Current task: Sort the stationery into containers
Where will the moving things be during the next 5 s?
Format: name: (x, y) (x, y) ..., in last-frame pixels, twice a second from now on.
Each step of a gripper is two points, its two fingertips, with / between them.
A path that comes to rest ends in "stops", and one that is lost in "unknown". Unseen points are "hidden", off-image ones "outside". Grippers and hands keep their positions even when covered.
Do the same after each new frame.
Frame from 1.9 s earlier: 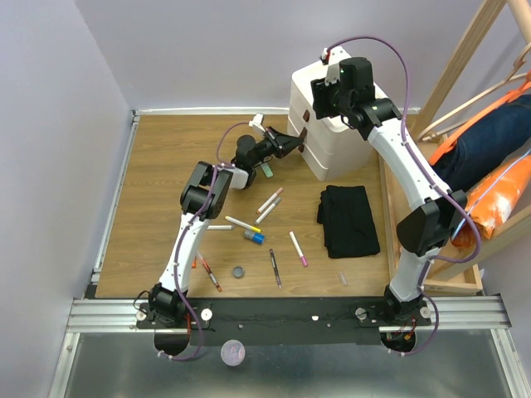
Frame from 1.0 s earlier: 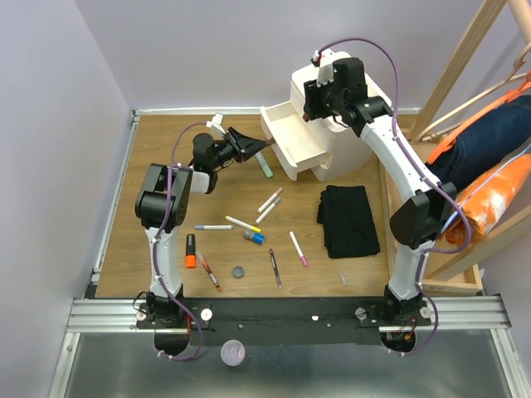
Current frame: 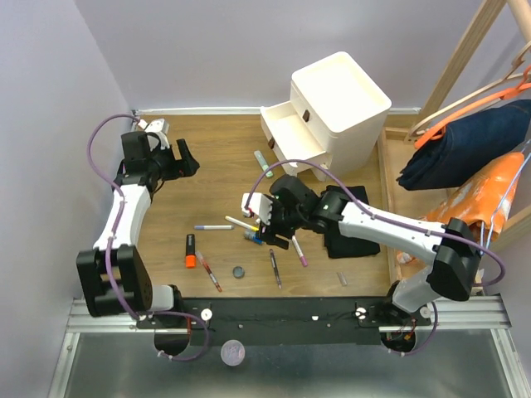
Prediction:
clear round tub of paper clips: (233, 353) (233, 353) (233, 353) (233, 353) (233, 353) (233, 353) (233, 353) hidden hidden (270, 171) (286, 154)
robot's left gripper: (175, 167)/(198, 164) (147, 195)/(174, 193) (137, 190)/(164, 185) (135, 190)/(162, 184) (128, 193)/(155, 186) (127, 197)/(153, 189) (127, 198)/(154, 189) (133, 197)/(159, 189) (145, 198)/(169, 189) (146, 197)/(169, 187) (145, 194)/(167, 184)
robot's right gripper: (267, 242)/(270, 219) (249, 282)/(242, 253) (252, 327)/(229, 306) (252, 350)/(225, 332) (253, 357)/(226, 342) (245, 360)/(221, 347) (238, 355)/(220, 344) (232, 299)/(219, 283) (241, 228)/(240, 209) (266, 176)/(273, 160) (284, 147)/(294, 134)

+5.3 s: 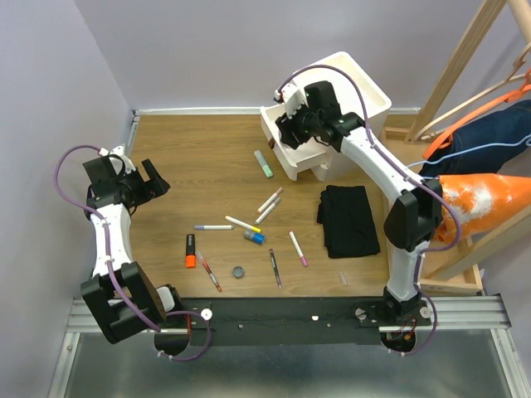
blue and grey glue stick: (254, 237) (254, 237) (254, 237) (254, 237) (254, 237) (253, 237) (252, 238) (251, 234) (250, 228) (248, 222) (245, 219)
robot's left gripper: (145, 194)/(168, 185) (146, 196)/(168, 186) (153, 194)/(174, 184) (170, 194)/(192, 192) (192, 212)/(209, 227) (192, 206)/(209, 223) (193, 206)/(210, 223) (194, 204)/(211, 221) (193, 204)/(210, 220) (214, 209)/(223, 222) (228, 207)/(229, 210)
robot's right gripper: (283, 139)/(294, 127) (285, 131)/(296, 122) (283, 127)/(298, 116) (276, 152)/(287, 139) (267, 230)/(271, 217) (257, 242)/(259, 231) (257, 244)/(259, 236) (255, 246)/(258, 235) (253, 244)/(255, 237) (257, 231)/(259, 223) (254, 227)/(255, 218)

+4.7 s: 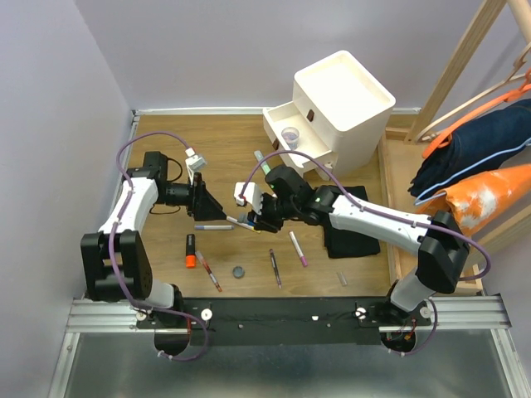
blue and grey glue stick: (248, 221) (243, 217) (238, 214) (237, 210) (230, 199) (227, 191) (225, 185) (227, 186) (232, 189) (233, 190) hidden
robot's left gripper: (223, 208)/(227, 216) (229, 207)/(230, 211) (233, 210)/(234, 213) (234, 210)/(234, 211) (223, 196)/(223, 197) (218, 186)/(219, 185) (218, 182)/(218, 181) (224, 186)/(224, 184) (226, 186)/(226, 185) (227, 186)/(227, 185) (224, 193)/(224, 191)
robot's right gripper: (254, 227)/(255, 219) (251, 223)/(252, 215) (244, 220)/(245, 212) (244, 221)/(245, 212) (267, 190)/(275, 182) (264, 170)/(267, 175) (247, 186)/(250, 190) (241, 188)/(244, 192) (234, 189)/(237, 192) (235, 190)/(236, 193) (237, 194)/(238, 194)

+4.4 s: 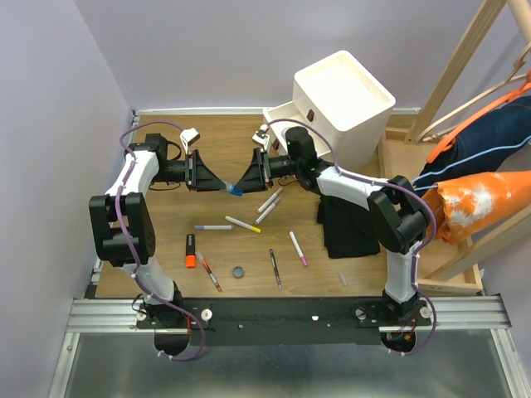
robot's left gripper: (226, 186)/(227, 185) (225, 188)/(225, 186) (209, 194)/(213, 195) (175, 203)/(197, 212) (157, 205)/(179, 203) (149, 206)/(163, 198) stops
robot's right gripper: (234, 190)/(236, 193) (235, 191)/(237, 192) (249, 186)/(251, 183) (262, 237)/(260, 231) (255, 267)/(249, 262) (247, 266)/(241, 261) (245, 273)/(239, 269) (243, 265)/(237, 260) (243, 265)/(237, 261) (243, 266)/(237, 262) (238, 263)/(232, 258)

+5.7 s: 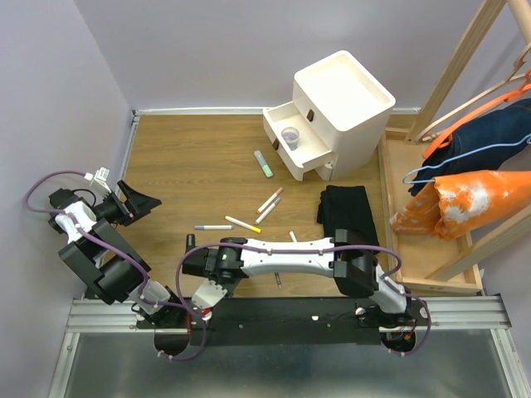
robot's left gripper: (150, 208)/(160, 200) (150, 208)/(160, 200) (150, 209)/(160, 200) (152, 209)/(161, 201) (153, 207)/(161, 199) (146, 199)/(154, 192) (141, 192)/(150, 186) (146, 190)/(155, 184) (152, 192)/(160, 185) (159, 189)/(168, 180) (128, 170)/(138, 165)
robot's right gripper: (240, 266)/(234, 262) (241, 265)/(235, 261) (243, 258)/(237, 255) (247, 254)/(241, 251) (250, 252)/(244, 248) (248, 249)/(241, 246) (245, 252)/(239, 249) (247, 258)/(241, 254) (248, 256)/(244, 251) (247, 253)/(243, 248) (247, 251)/(240, 243)

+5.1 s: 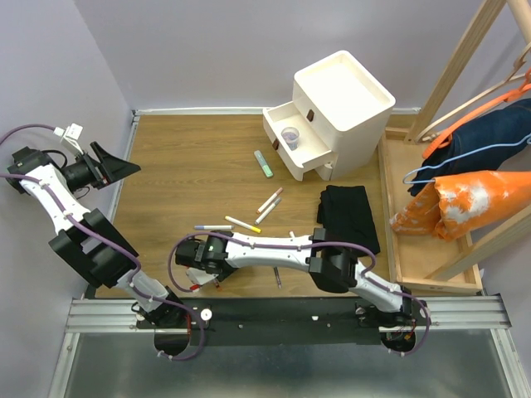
robot's left gripper: (128, 171)/(138, 166) (129, 172)/(139, 168) (135, 177)/(144, 173) (145, 179)/(155, 175) (166, 183)/(176, 176) (165, 182)/(175, 174) (165, 182)/(175, 174) (165, 182)/(175, 174) (165, 181)/(175, 172) (167, 182)/(177, 174) (167, 186)/(178, 178)
robot's right gripper: (244, 252)/(237, 242) (242, 259)/(235, 247) (240, 250)/(236, 236) (241, 253)/(237, 241) (244, 259)/(238, 246) (241, 261)/(237, 250) (236, 258)/(233, 250) (234, 257)/(231, 249) (233, 221)/(230, 212) (281, 136)/(284, 127) (307, 135)/(309, 127)

